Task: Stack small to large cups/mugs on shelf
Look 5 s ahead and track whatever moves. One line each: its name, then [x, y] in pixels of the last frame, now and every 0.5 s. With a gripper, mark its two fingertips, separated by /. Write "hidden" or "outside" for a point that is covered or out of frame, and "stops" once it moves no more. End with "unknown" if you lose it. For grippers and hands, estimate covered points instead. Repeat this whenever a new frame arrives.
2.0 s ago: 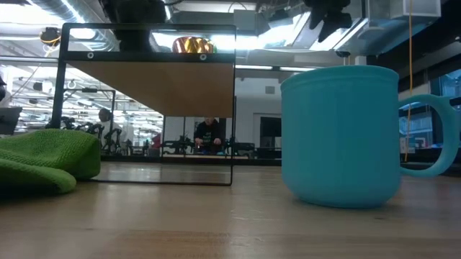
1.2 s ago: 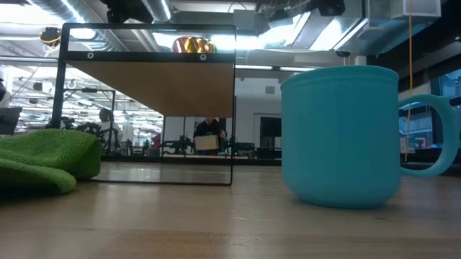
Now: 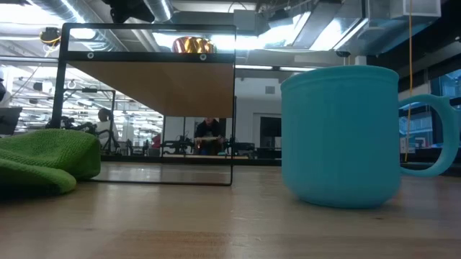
red cup: hidden hidden hidden hidden hidden hidden hidden hidden hidden [388, 32] [268, 11]
robot's left gripper: [153, 20]/[153, 20] [159, 17]/[159, 17] [159, 17]/[159, 17] [159, 17]/[159, 17] [159, 17]/[159, 17] [159, 17]/[159, 17] [159, 17]/[159, 17] [159, 17]/[159, 17] [159, 17]/[159, 17] [161, 16]/[161, 16] [148, 28]/[148, 28]
robot's right gripper: outside outside outside outside outside outside outside outside outside [414, 19]/[414, 19] outside

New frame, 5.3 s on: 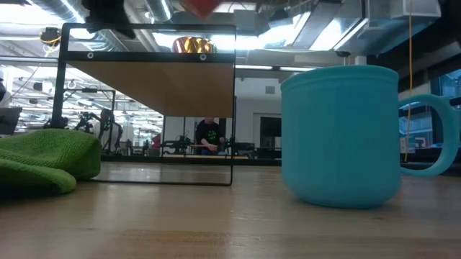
red cup: [204, 0] [191, 14] [187, 26] [186, 28] [184, 30] [188, 32] [186, 37] [186, 39] [186, 39] [183, 39] [180, 43]
robot's left gripper: [135, 37]/[135, 37] [138, 25]/[138, 25] [135, 8]/[135, 8] [143, 17]/[143, 17] [152, 39]/[152, 39] [161, 51]/[161, 51] [160, 52]/[160, 52] [150, 57]/[150, 57] [150, 41]/[150, 41] [156, 59]/[156, 59] [157, 60]/[157, 60]
robot's right gripper: outside [214, 6]/[214, 7] [204, 25]/[205, 26] [204, 26]/[205, 27] [208, 27]/[209, 29] [205, 25]/[207, 28] [196, 29]/[200, 33] [202, 29]/[206, 33] [227, 32]/[227, 32] [206, 36]/[206, 36] [203, 40]/[204, 40]

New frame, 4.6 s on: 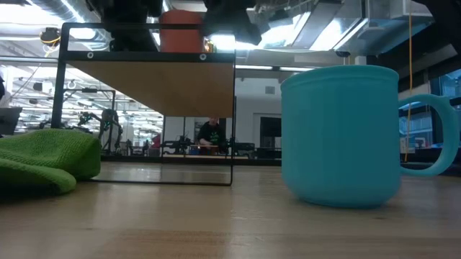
teal mug: [351, 136] [351, 136] [351, 136] [351, 136] [355, 136] [361, 137] [367, 137] [331, 103] [266, 46] [206, 0] [178, 3]
robot's left gripper: [158, 60]/[158, 60] [155, 62]/[155, 62] [142, 53]/[142, 53] [130, 16]/[130, 16] [102, 27]/[102, 27] [91, 26]/[91, 26] [94, 30]/[94, 30] [97, 32]/[97, 32] [99, 34]/[99, 34] [103, 35]/[103, 35] [105, 33]/[105, 33]
robot's right gripper: [204, 35]/[204, 35] [205, 43]/[206, 43] [240, 55]/[240, 56] outside [318, 22]/[334, 42] [347, 87]/[366, 99] [363, 119]/[378, 128] [345, 104]/[345, 105] outside outside [199, 12]/[199, 14]

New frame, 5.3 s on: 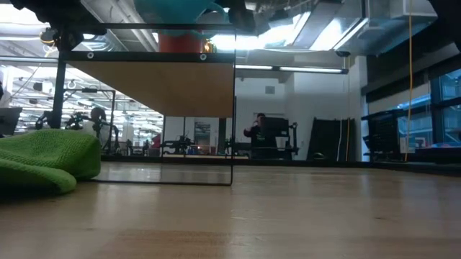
teal mug: [175, 5] [170, 9] [171, 21] [170, 25] [171, 26] [171, 26] [171, 26] [171, 26] [172, 26] [177, 27] [179, 28]
robot's left gripper: [106, 34]/[106, 34] [105, 37]/[105, 37] [105, 37]/[105, 37] [105, 37]/[105, 37] [105, 37]/[105, 37] [106, 36]/[106, 36] [109, 36]/[109, 36] [122, 28]/[122, 28] [144, 32]/[144, 32] [141, 28]/[141, 28] [140, 47]/[140, 47]
robot's right gripper: [197, 12]/[198, 14] [190, 17]/[192, 20] [190, 26]/[193, 31] [186, 23]/[190, 29] [183, 16]/[192, 34] outside outside outside [205, 6]/[206, 6] [231, 11]/[231, 11] [244, 26]/[244, 26]

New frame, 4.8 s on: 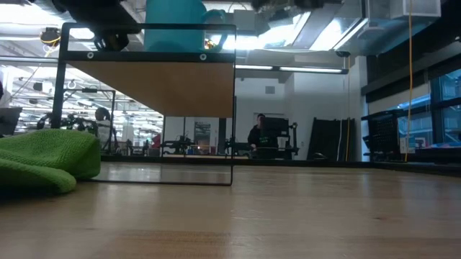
teal mug: [179, 28] [179, 28] [170, 28] stops
robot's left gripper: [140, 31]/[140, 31] [139, 45]/[139, 45] [139, 44]/[139, 44] [131, 12]/[131, 12] outside outside [123, 41]/[123, 41] [127, 74]/[127, 74] stops
robot's right gripper: [256, 7]/[256, 7] [217, 32]/[217, 32] [203, 37]/[203, 37] [249, 11]/[250, 12] outside outside outside [394, 13]/[392, 13] stops

